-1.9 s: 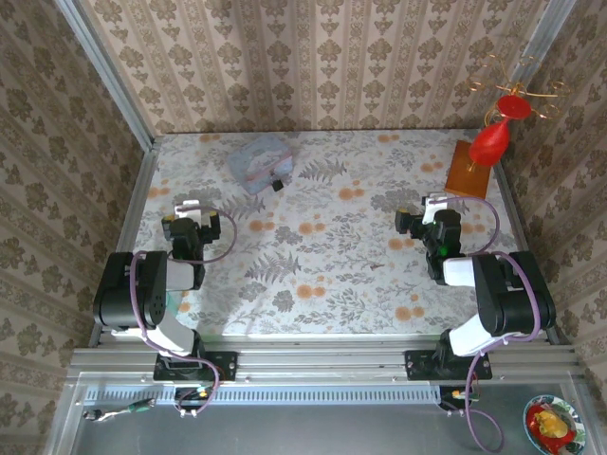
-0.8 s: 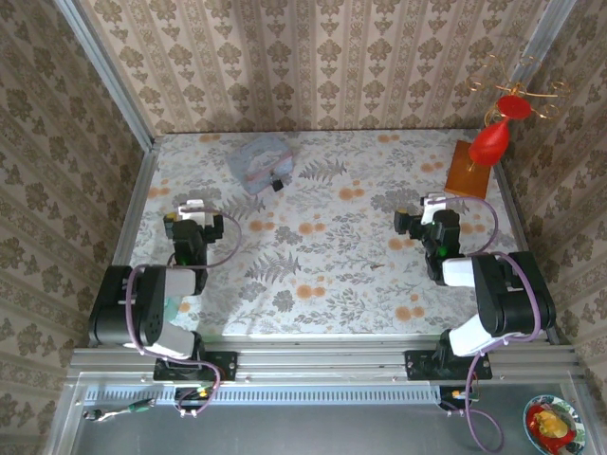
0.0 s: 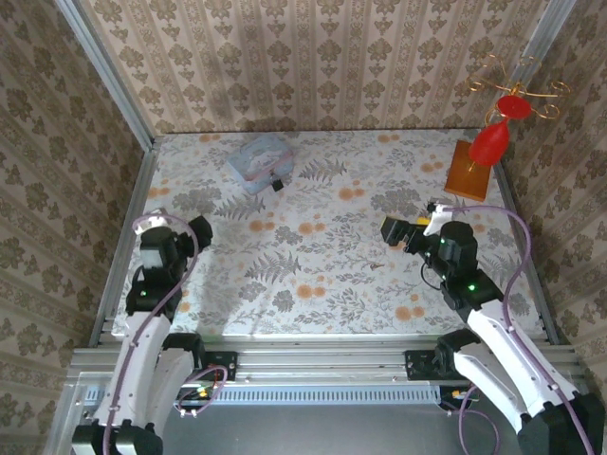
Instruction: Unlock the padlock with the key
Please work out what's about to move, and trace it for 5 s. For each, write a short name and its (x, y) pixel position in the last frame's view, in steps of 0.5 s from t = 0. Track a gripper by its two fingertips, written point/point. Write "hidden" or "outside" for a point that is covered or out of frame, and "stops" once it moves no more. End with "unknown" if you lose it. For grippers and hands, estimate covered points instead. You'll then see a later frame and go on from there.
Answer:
small metal key: (377, 266) (377, 266) hidden hidden hidden hidden hidden hidden (305, 272) (298, 274) hidden
robot's left gripper: (167, 237)/(198, 220) (225, 246)/(256, 243) (236, 252)/(267, 255) (236, 247)/(266, 251) (234, 246)/(265, 250) (233, 247)/(264, 251) (234, 246)/(265, 251) (266, 231)/(289, 232) (282, 261)/(305, 258) (287, 263)/(302, 262) (289, 266)/(294, 266)
robot's right gripper: (387, 218)/(416, 220) (366, 249)/(391, 253) (365, 265)/(381, 267) (368, 261)/(377, 262) (371, 265)/(389, 266) (369, 265)/(377, 266) (362, 260)/(363, 260) (325, 268)/(326, 267) (307, 276)/(308, 275) (295, 278)/(295, 277) (291, 279)/(292, 278)

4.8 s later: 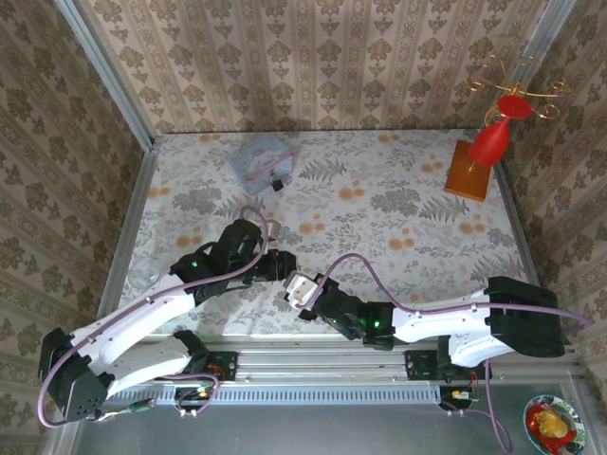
small metal key: hidden hidden (288, 272) (283, 274) (283, 273) (285, 272) (289, 269) (296, 263) (298, 257) (300, 254) hidden
robot's left gripper: (289, 264)/(297, 264) (291, 264)/(292, 263) (277, 259)/(278, 259) (282, 261)/(282, 261) (283, 262)/(283, 262) (282, 260)/(282, 260) (253, 244)/(267, 236) (285, 249)/(298, 245) (295, 245)/(299, 243) (299, 241)/(300, 241) (295, 234)/(296, 234)
robot's right gripper: (292, 279)/(292, 278) (291, 278)/(292, 277) (292, 280)/(298, 272) (281, 282)/(286, 275) (280, 278)/(286, 272) (282, 271)/(283, 271) (284, 269)/(285, 269) (292, 269)/(293, 269) (296, 261)/(296, 261) (299, 261)/(302, 260) (327, 255)/(342, 250)

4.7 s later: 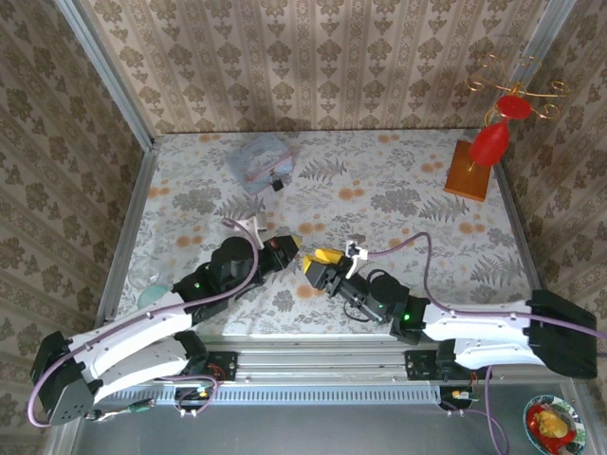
small metal key: (301, 253) hidden hidden hidden (323, 247) (328, 245) (335, 240) (336, 238) (342, 247) (349, 257) (353, 266)
robot's left gripper: (298, 239)/(298, 239) (298, 230)/(299, 230) (293, 233)/(293, 233) (296, 234)/(296, 234) (314, 234)/(314, 234) (330, 228)/(331, 228) (336, 228)/(337, 227) (338, 224)/(339, 224) (314, 230)/(330, 225) (275, 198)/(297, 193) (271, 194)/(292, 188)
robot's right gripper: (307, 257)/(317, 252) (335, 254)/(350, 251) (331, 260)/(345, 263) (330, 249)/(341, 255) (333, 246)/(340, 253) (333, 244)/(336, 248) (334, 244)/(335, 247) (335, 245)/(335, 245) (335, 253)/(336, 253) (350, 263)/(350, 263) (354, 268)/(355, 268)

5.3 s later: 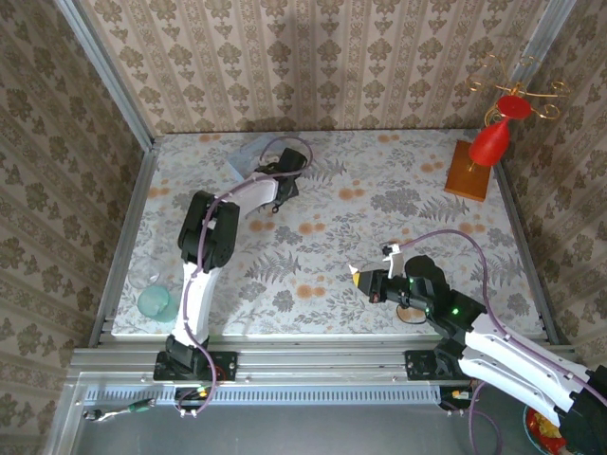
small metal key: (353, 270) (353, 269) (353, 270) (355, 271) (358, 272) (360, 274) (360, 275) (360, 277) (357, 280) (349, 281) (338, 278)
translucent blue zipper pouch: (261, 164) (261, 162) (260, 162) (264, 173) (275, 202) (284, 224) (287, 226) (289, 229) (291, 227) (295, 231) (302, 232)
robot's left gripper: (266, 195)/(285, 188) (272, 185)/(287, 179) (271, 188)/(279, 185) (270, 199)/(278, 197) (284, 241)/(293, 240) (297, 268)/(308, 267) (283, 273)/(303, 276) (292, 266)/(308, 268) (300, 258)/(307, 259) (307, 262)/(311, 262) (318, 261)/(321, 260)
robot's right gripper: (355, 276)/(355, 276) (355, 276)/(355, 275) (355, 275)/(355, 275) (357, 276)/(357, 276) (360, 278)/(360, 278) (361, 282)/(362, 282) (361, 282)/(362, 282) (361, 283)/(362, 283) (358, 285)/(359, 285) (353, 288)/(353, 288) (341, 285)/(342, 285)

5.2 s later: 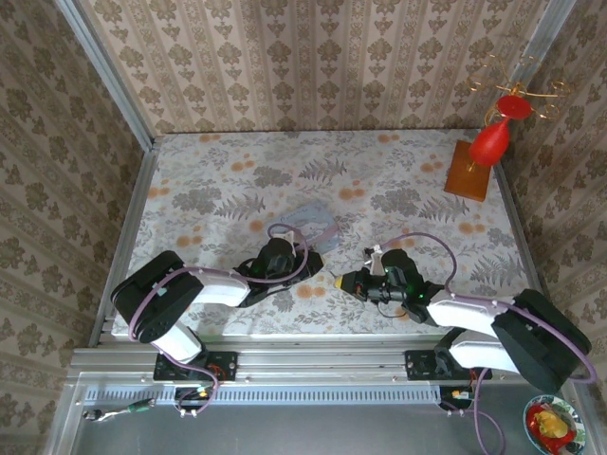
small metal key: (334, 277) (335, 271) (337, 265) (338, 260) (338, 260) (338, 259) (340, 259) stops
small black padlock: hidden (322, 249) (325, 246) (327, 243) (328, 242) (329, 241) (330, 241) (332, 241) stops
translucent blue zipper pouch: (305, 232) (311, 229) (317, 227) (321, 225) (323, 225) (324, 225) (326, 225) stops
robot's left gripper: (321, 261)/(323, 260) (326, 255)/(328, 254) (330, 250)/(331, 248) (332, 248)/(334, 247) (333, 247)/(335, 245) (334, 248)/(336, 246) (336, 249)/(337, 247) (337, 248)/(338, 246) stops
robot's right gripper: (338, 284)/(338, 284) (336, 277)/(337, 277) (340, 269)/(340, 270) (341, 267)/(341, 268) (341, 267)/(341, 267) (341, 266)/(341, 267) (344, 264)/(344, 264) stops

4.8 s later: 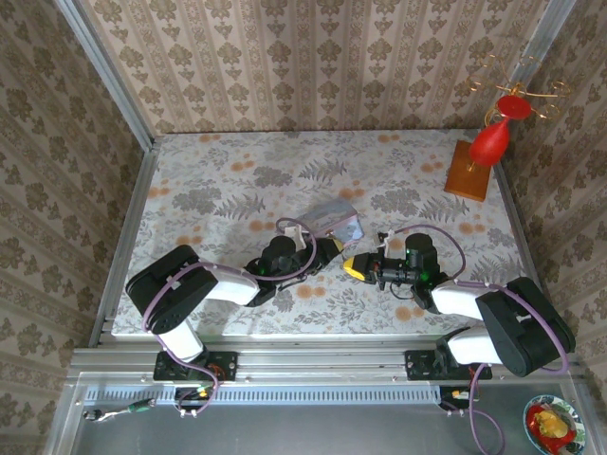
small metal key: (343, 258) (345, 258) (347, 256) (348, 255) (350, 254) (350, 254) (353, 249) (352, 248) (350, 246) stops
robot's right gripper: (345, 264)/(345, 265) (347, 264)/(347, 264) (349, 261)/(350, 262) (350, 262)/(350, 262) (353, 259)/(353, 259) (353, 258)/(353, 259) (356, 251)/(356, 252) (354, 250)/(354, 251) (353, 248)/(353, 248) stops

